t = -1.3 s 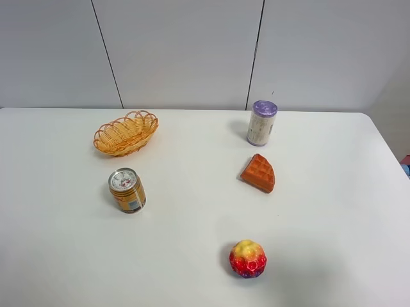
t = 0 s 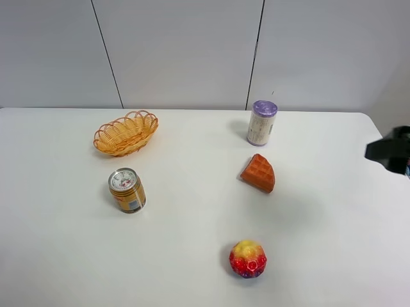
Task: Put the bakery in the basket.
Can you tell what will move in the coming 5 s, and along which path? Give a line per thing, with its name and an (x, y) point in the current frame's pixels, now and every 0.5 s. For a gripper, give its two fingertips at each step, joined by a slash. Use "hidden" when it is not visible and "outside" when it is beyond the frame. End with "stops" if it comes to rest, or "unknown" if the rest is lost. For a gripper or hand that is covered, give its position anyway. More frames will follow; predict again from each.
brown waffle wedge: (259, 174) (259, 174) (259, 174) (263, 176) (216, 159) (143, 87) (123, 109) (124, 112) (127, 118) (126, 127) (126, 127)
black robot gripper: outside outside (249, 157)/(288, 166) (255, 165)/(278, 169) (205, 149)/(227, 149) (130, 75)/(152, 75) (114, 104)/(130, 101) (115, 107)/(130, 105) (116, 113)/(132, 108) (112, 98)/(107, 78) outside

